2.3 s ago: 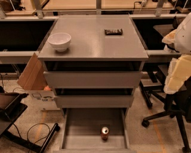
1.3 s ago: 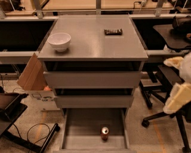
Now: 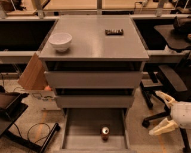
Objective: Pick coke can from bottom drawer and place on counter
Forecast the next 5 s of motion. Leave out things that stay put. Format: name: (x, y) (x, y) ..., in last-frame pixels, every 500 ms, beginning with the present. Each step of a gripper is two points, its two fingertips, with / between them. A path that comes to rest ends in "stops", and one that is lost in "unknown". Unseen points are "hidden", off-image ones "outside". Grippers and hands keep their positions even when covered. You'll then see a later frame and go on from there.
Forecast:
robot gripper with yellow fingers: (150, 133)/(156, 93) (138, 133)/(145, 97) (125, 134)/(134, 101) (116, 136)/(125, 106) (114, 140)/(122, 112) (112, 140)/(121, 113) (110, 141)/(117, 114) (107, 141)/(113, 115) (104, 141)/(109, 117) (103, 142)/(107, 121) (102, 140)/(106, 128)

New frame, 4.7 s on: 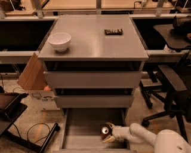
red coke can: (105, 134) (104, 134) (104, 133) (106, 127) (107, 122) (109, 99) (112, 77) (114, 59) (115, 43) (117, 41) (117, 40)
robot gripper with yellow fingers: (103, 142)/(106, 123) (102, 139)/(106, 128) (102, 137)/(106, 128) (104, 131)/(108, 121) (104, 126)/(109, 114) (106, 103)/(111, 91) (109, 80)/(114, 69) (110, 61)/(116, 51) (111, 44)/(118, 37) (112, 41)/(119, 35) (112, 40)/(119, 35)

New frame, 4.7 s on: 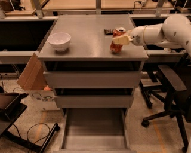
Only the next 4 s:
robot gripper with yellow fingers: (113, 40)/(120, 34) (112, 40)/(119, 35) (112, 41)/(119, 36) (112, 42)/(119, 36) (113, 43)/(123, 34) (114, 44)/(130, 29) (116, 45)/(136, 25) (133, 47)/(153, 16) (150, 54)/(168, 9)

